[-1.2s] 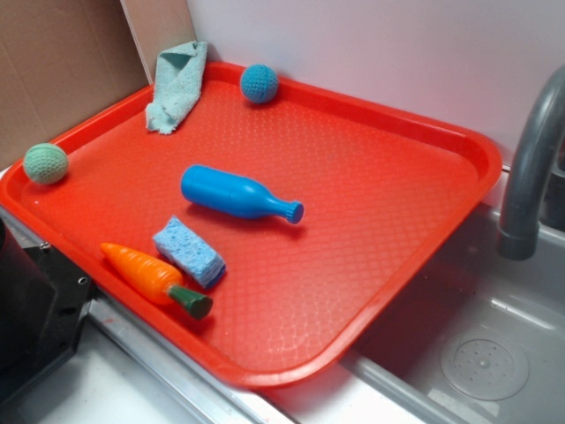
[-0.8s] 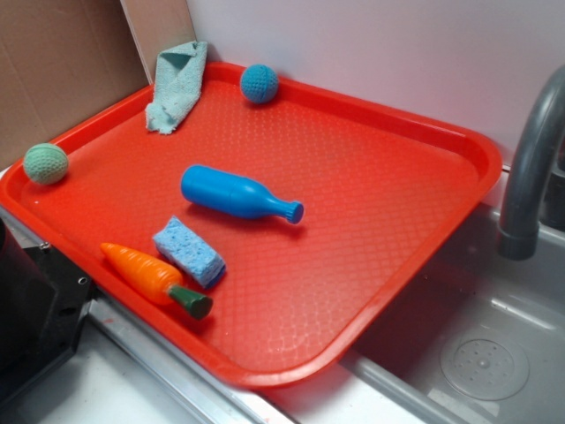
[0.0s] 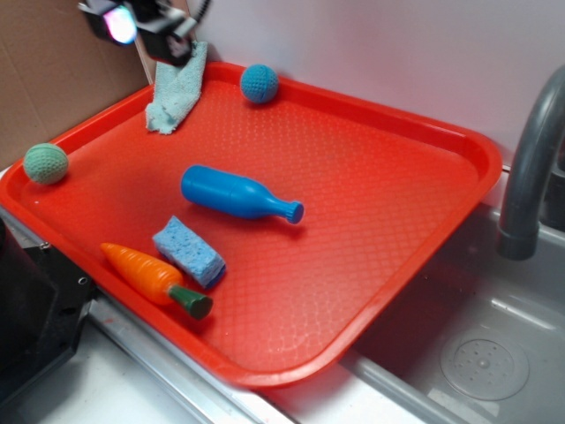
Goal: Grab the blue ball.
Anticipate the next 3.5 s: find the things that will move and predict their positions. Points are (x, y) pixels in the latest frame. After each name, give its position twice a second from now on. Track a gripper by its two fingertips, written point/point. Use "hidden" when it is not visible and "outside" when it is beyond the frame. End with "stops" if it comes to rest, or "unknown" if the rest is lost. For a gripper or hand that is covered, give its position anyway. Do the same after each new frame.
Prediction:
blue crocheted ball: (260, 84) (260, 84) (260, 84) (260, 84) (262, 87) (265, 88) (211, 45) (156, 1)
robot's right gripper: (127, 43)/(173, 56) (150, 51)/(194, 66) (192, 60)/(238, 67) (220, 75)/(264, 79) (226, 80)/(268, 87) (255, 94)/(289, 102) (206, 46)/(232, 47) outside

